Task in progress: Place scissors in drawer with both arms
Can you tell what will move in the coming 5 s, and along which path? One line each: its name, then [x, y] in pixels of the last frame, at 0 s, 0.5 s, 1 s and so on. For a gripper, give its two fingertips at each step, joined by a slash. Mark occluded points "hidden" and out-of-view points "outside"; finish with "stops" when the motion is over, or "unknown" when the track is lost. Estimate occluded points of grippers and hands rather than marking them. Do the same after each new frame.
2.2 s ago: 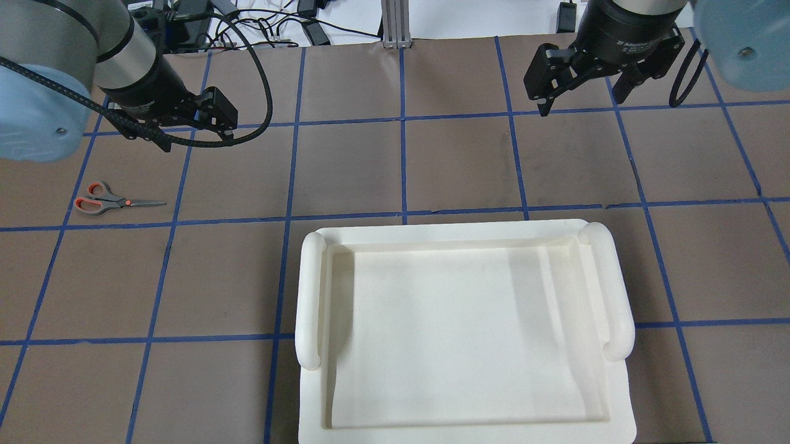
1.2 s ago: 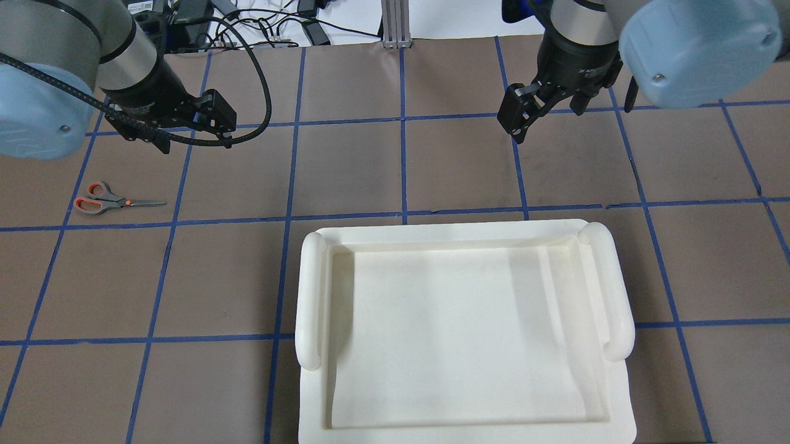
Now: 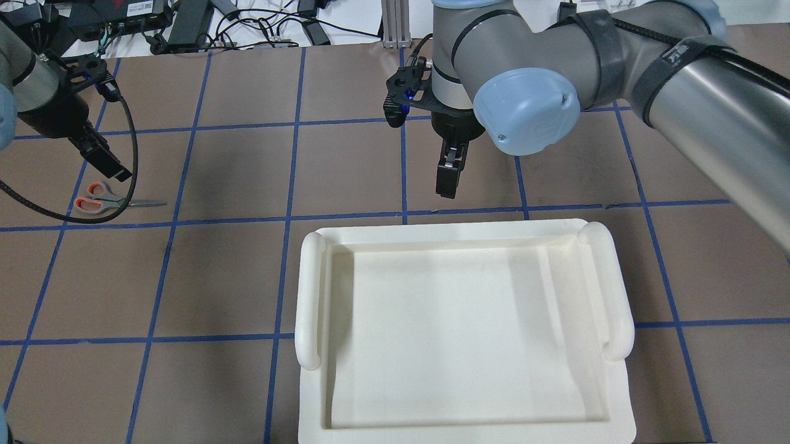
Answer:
orange-handled scissors: [116, 201] [116, 201] [116, 201] [116, 201] [116, 201] [116, 201] [116, 201] [116, 199] [117, 185] [118, 164] [132, 151]
robot's left gripper: [106, 148]/[129, 178] [99, 155]/[104, 192] [115, 162]/[107, 199] [127, 173]/[117, 208] [128, 180]/[116, 214] [128, 182]/[116, 216] [129, 185]/[117, 215] [125, 194]/[120, 208] [124, 186]/[119, 199] [125, 160]/[121, 173] [141, 146]/[138, 160]
robot's right gripper: [450, 195]/[461, 152] [445, 206]/[446, 164] [442, 219]/[443, 178] [438, 212]/[438, 170] [440, 230]/[439, 190] [441, 234]/[437, 195] [441, 239]/[436, 201] stops

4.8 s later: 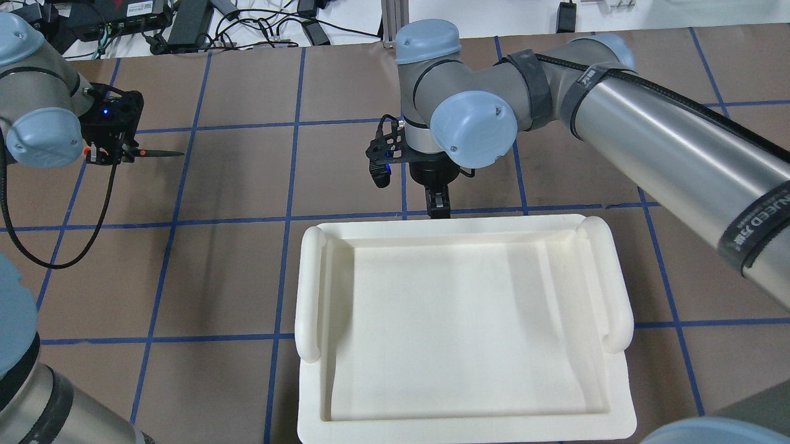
wooden drawer with white handle: hidden hidden hidden hidden [436, 255] [434, 249] hidden [434, 208] [433, 204] stops
white plastic tray: [464, 329] [463, 331] [458, 316] [461, 324] [463, 331] [458, 316] [458, 308] [462, 324] [464, 334] stops
robot's right gripper: [442, 245]/[438, 209] [439, 236]/[434, 200] [433, 224]/[429, 186] [432, 223]/[427, 185] [432, 222]/[426, 184] [428, 214]/[422, 176] [424, 197]/[418, 159] [425, 183]/[419, 145] [428, 168]/[422, 131] stops

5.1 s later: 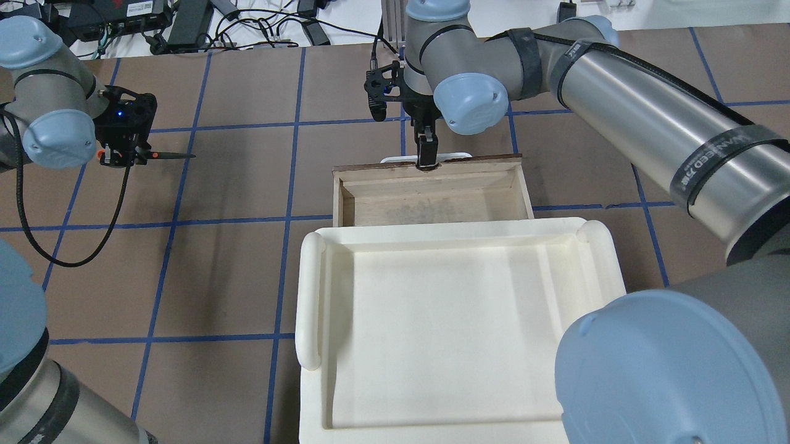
orange-handled scissors: [141, 153] [146, 148] [172, 137] [191, 132] [240, 129] [296, 144] [351, 168] [380, 186] [395, 201] [409, 214] [409, 216]
robot's left gripper: [150, 150]/[146, 163] [153, 146]/[149, 159] [180, 132]/[177, 146] [196, 127]/[193, 141] [246, 125]/[246, 139] [299, 139]/[299, 154] [355, 162]/[356, 179] [390, 186]/[391, 203] [399, 203]/[400, 220] [405, 209]/[405, 225] [406, 199]/[407, 227]
robot's right gripper: [423, 165]/[418, 127] [421, 159]/[417, 119] [449, 144]/[452, 101] [492, 129]/[509, 87] [498, 132]/[538, 96] [510, 130]/[568, 104] [517, 125]/[583, 107] [525, 120]/[592, 104] [533, 119]/[601, 104] [541, 118]/[608, 106] [553, 121]/[624, 112]

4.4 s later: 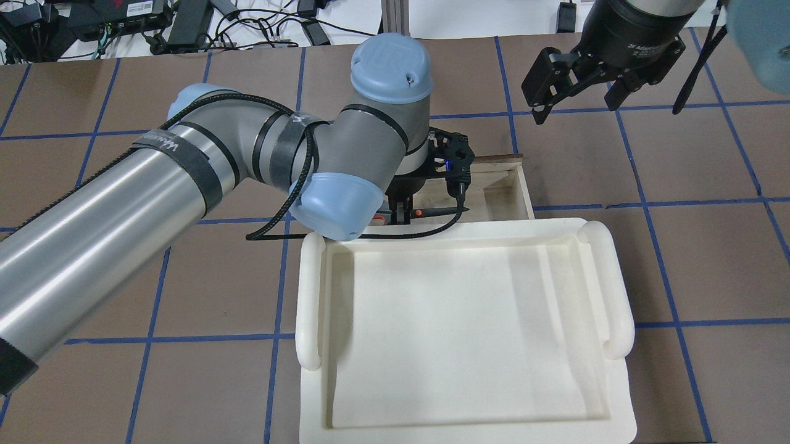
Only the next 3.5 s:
robot's left gripper: [403, 207]/[404, 224] [406, 201]/[407, 228] [395, 164]/[408, 204] [311, 105]/[347, 136] [225, 93]/[278, 107] [171, 107]/[226, 112] [170, 124]/[225, 125] [173, 133]/[230, 134]
robot's right gripper: [539, 117]/[607, 105] [547, 121]/[616, 112] [568, 119]/[642, 111] [559, 117]/[632, 111] stops

